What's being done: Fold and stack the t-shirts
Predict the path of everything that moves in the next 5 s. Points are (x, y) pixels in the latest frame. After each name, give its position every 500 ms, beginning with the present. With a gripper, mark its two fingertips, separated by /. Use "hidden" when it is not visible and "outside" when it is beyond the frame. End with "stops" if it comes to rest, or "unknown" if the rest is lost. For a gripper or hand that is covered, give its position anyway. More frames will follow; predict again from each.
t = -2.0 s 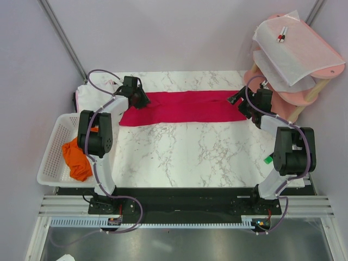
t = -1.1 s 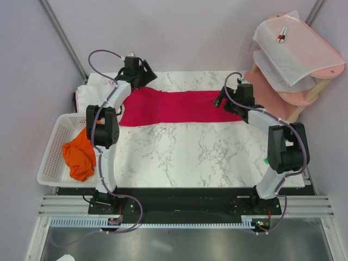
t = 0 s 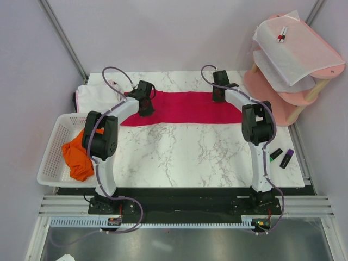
crimson t-shirt: (183, 108) (189, 123) (181, 134) (178, 136) (178, 135) (178, 133) (184, 127) (189, 124) stops
robot's left gripper: (150, 115)/(150, 115) (148, 107)/(148, 107) (158, 99)/(158, 99) (165, 98)/(165, 98) (177, 142)/(177, 142) (176, 154)/(176, 154) (171, 148)/(171, 148) (159, 155)/(171, 152) (158, 162)/(170, 160) (164, 168)/(173, 167) (174, 175)/(174, 175)
robot's right gripper: (218, 100)/(218, 100) (220, 126)/(220, 126) (195, 154)/(195, 154) (182, 110)/(182, 110) (176, 102)/(176, 102) (175, 99)/(175, 99) (197, 91)/(197, 91) (201, 96)/(204, 97) (208, 137)/(217, 139) (208, 164)/(217, 167) (207, 177)/(207, 177)

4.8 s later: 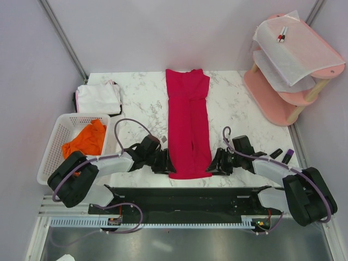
crimson t-shirt: (189, 124) (189, 122) (189, 112) (189, 106) (189, 105) (189, 105) (189, 105) (189, 105) (189, 107) (190, 115) (189, 120)
robot's left gripper: (170, 172)/(176, 171) (172, 174)/(172, 174) (174, 149)/(174, 149) (171, 123)/(171, 123) (166, 116)/(177, 112) (159, 124)/(170, 120) (167, 134)/(173, 131) (173, 136)/(173, 136) (173, 136)/(173, 136) (168, 147)/(168, 147) (168, 147)/(168, 147)
robot's right gripper: (206, 171)/(211, 174) (206, 170)/(206, 170) (207, 142)/(207, 142) (205, 118)/(205, 118) (200, 107)/(206, 109) (205, 106)/(219, 110) (202, 125)/(212, 130) (200, 128)/(207, 133) (202, 134)/(207, 137) (206, 149)/(206, 149) (210, 150)/(210, 150)

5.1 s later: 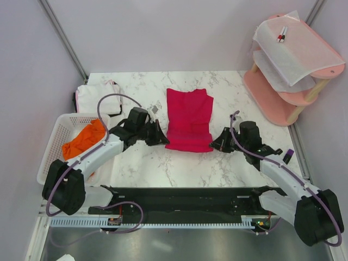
crimson t-shirt: (189, 120) (189, 111) (189, 109) (189, 105) (189, 105) (189, 105) (189, 105) (190, 105) (193, 102) stops
robot's left gripper: (169, 142)/(169, 142) (173, 110)/(173, 110) (171, 97)/(171, 97) (157, 100)/(168, 93) (162, 109)/(172, 103) (163, 113)/(173, 108) (163, 117)/(173, 112) (164, 117)/(173, 112) (164, 117)/(173, 112) (166, 112)/(167, 112) (182, 105)/(182, 105)
robot's right gripper: (209, 145)/(209, 145) (207, 108)/(207, 108) (203, 94)/(203, 94) (207, 90)/(218, 96) (204, 93)/(216, 98) (203, 89)/(210, 93) (197, 86)/(200, 87) (200, 88)/(200, 88) (208, 83)/(208, 83) (209, 78)/(219, 84) (197, 86)/(197, 86)

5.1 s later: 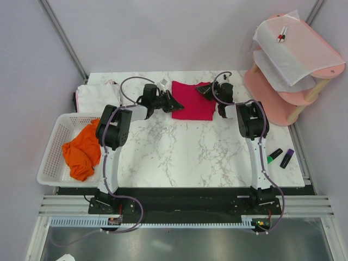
stack of folded white, pink and black t-shirts: (98, 98) (98, 98) (98, 98) (98, 98) (98, 98) (98, 98) (103, 99) (108, 99) (115, 99) (128, 99) (132, 99)
robot's left gripper: (184, 108)/(184, 108) (184, 117)/(184, 117) (166, 93)/(178, 90) (131, 98)/(146, 98) (110, 109)/(124, 111) (106, 110)/(120, 112) (105, 111)/(117, 112) (111, 114)/(111, 114) (135, 111)/(135, 111) (145, 110)/(156, 111) (122, 94)/(135, 90)
robot's right gripper: (197, 88)/(197, 88) (200, 86)/(200, 86) (203, 91)/(203, 91) (201, 108)/(201, 108) (200, 116)/(200, 116) (198, 115)/(198, 115) (196, 115)/(197, 116) (195, 115)/(198, 118) stops

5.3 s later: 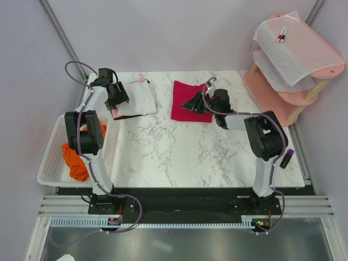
crimson t-shirt: (194, 102) (194, 102) (194, 102) (195, 102) (195, 102) (196, 104) (196, 104) (196, 104) (199, 104) (196, 105) (176, 98)
robot's left gripper: (117, 108)/(128, 102) (119, 109)/(129, 102) (118, 103)/(126, 97) (124, 96)/(124, 96) (118, 94)/(118, 94) (109, 100)/(119, 90) (159, 93)/(170, 88) (171, 108)/(181, 103) (185, 107)/(197, 104) (191, 108)/(191, 108) (170, 98)/(170, 98)
robot's right gripper: (181, 106)/(186, 108) (160, 97)/(164, 98) (153, 96)/(158, 97) (155, 102)/(160, 103) (155, 102)/(160, 103) (159, 106)/(165, 107) (180, 91)/(187, 93) (199, 100)/(208, 102) (204, 101)/(213, 103) (202, 101)/(212, 104) (204, 103)/(214, 106)

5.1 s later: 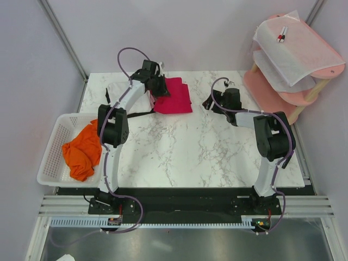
crimson t-shirt: (173, 97) (163, 83) (143, 85) (136, 91) (131, 95) (129, 96) (129, 96) (129, 96) (129, 94) stops
robot's left gripper: (169, 95)/(169, 95) (160, 80)/(160, 80) (140, 82)/(140, 82) (128, 90)/(128, 90) (118, 94)/(119, 94) (107, 96)/(123, 91) (100, 101)/(114, 93) (102, 98)/(114, 90) (114, 89)/(115, 88) (113, 84)/(123, 75) (110, 95)/(121, 85)
robot's right gripper: (203, 104)/(214, 107) (202, 107)/(212, 110) (200, 107)/(210, 110) (199, 106)/(209, 110) (176, 107)/(186, 109) (153, 100)/(163, 100) (148, 100)/(156, 100) (143, 102)/(147, 102) (144, 103)/(147, 103) (147, 106)/(159, 106) (149, 94)/(161, 95)

